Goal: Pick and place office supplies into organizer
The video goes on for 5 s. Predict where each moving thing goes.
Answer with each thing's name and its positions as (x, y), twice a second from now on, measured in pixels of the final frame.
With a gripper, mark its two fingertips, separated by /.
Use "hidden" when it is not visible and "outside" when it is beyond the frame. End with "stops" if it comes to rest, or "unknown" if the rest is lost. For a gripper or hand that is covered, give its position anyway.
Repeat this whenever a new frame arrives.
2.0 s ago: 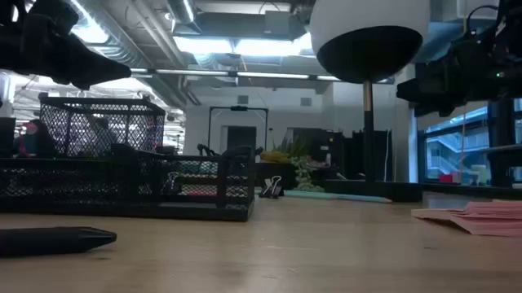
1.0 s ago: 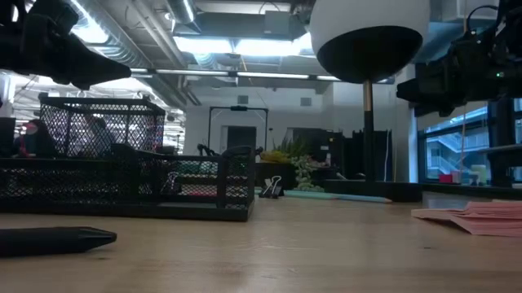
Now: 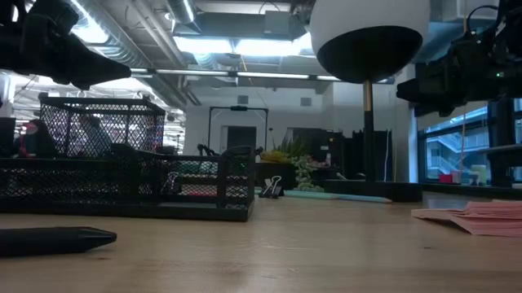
robot's left gripper: (130, 74)/(129, 72) (130, 74)/(129, 72) (130, 74)/(129, 72) (130, 74)/(129, 72) (130, 74)/(129, 72) (131, 74)/(129, 72) (130, 71)/(125, 68) (132, 74)/(127, 71) (140, 83)/(145, 81) (165, 115)/(174, 114) (171, 149)/(182, 148)

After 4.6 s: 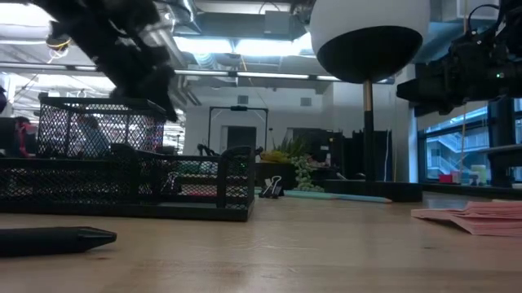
black binder clip: hidden hidden hidden hidden hidden hidden hidden hidden hidden (157, 53) (140, 68)
robot's left gripper: (168, 124)/(178, 123) (168, 153)/(181, 153) (166, 166)/(179, 166) (163, 174)/(176, 174) (165, 186)/(178, 187) (168, 186)/(175, 187) (170, 185)/(174, 186) (171, 185)/(173, 185) (182, 167)/(183, 167) (201, 77)/(201, 76) outside

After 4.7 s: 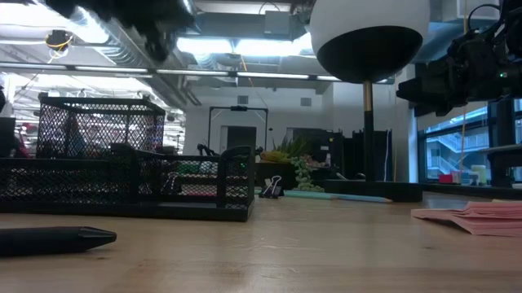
black mesh desk organizer: (124, 166) (120, 166) stops
black binder clip: (157, 53) (129, 77) (100, 102) (72, 126) (74, 137) (80, 166) (80, 184) stops
robot's left gripper: (192, 16)/(191, 13) outside (97, 55)/(93, 53) (98, 107)/(94, 106) (94, 108)/(90, 109) (99, 147)/(94, 149) (107, 141)/(93, 145) (117, 32)/(85, 14) outside outside outside

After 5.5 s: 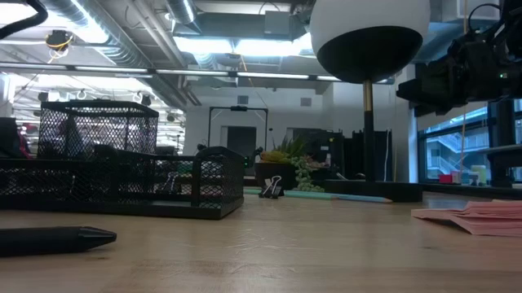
black pen: hidden hidden hidden hidden hidden (12, 173) hidden (35, 74) (67, 80) (91, 87) (86, 102)
robot's left gripper: outside outside outside outside outside outside outside outside (26, 72)/(21, 72) (53, 80)/(49, 79) (54, 90)/(50, 90)

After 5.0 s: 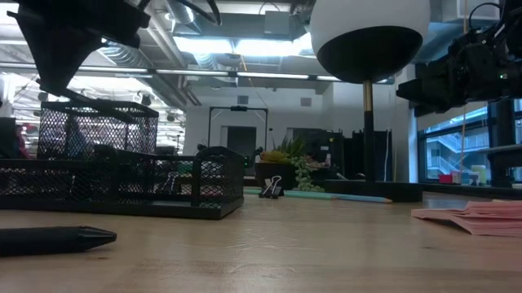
black mesh desk organizer: (117, 168) (117, 168) (120, 168) (124, 168) stops
black binder clip: (80, 187) (80, 187) (84, 187) (88, 188) (93, 188) stops
black pen: (86, 102) (91, 102) (108, 90) (128, 74) (148, 59) (139, 73) (131, 87) (135, 103) (132, 120) (120, 135) (111, 143)
robot's left gripper: (54, 90)/(50, 90) (60, 91)/(55, 91) (82, 92)/(78, 92) (120, 76)/(116, 77) (145, 47)/(141, 49) (145, 46)/(142, 48) (131, 53)/(128, 55) (138, 68)/(135, 70) (136, 88)/(133, 90) (134, 90)/(125, 96) (133, 80)/(120, 89)

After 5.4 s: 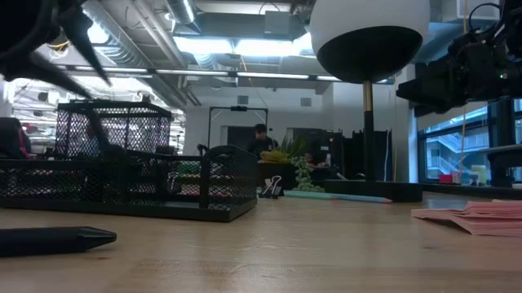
black pen: (51, 242) (51, 242) (51, 242) (51, 242) (51, 242) (53, 236) (52, 242) (50, 252) (58, 188) (54, 123) (49, 77)
robot's left gripper: (108, 86)/(93, 97) (98, 75)/(83, 84) outside outside outside outside outside outside outside outside outside

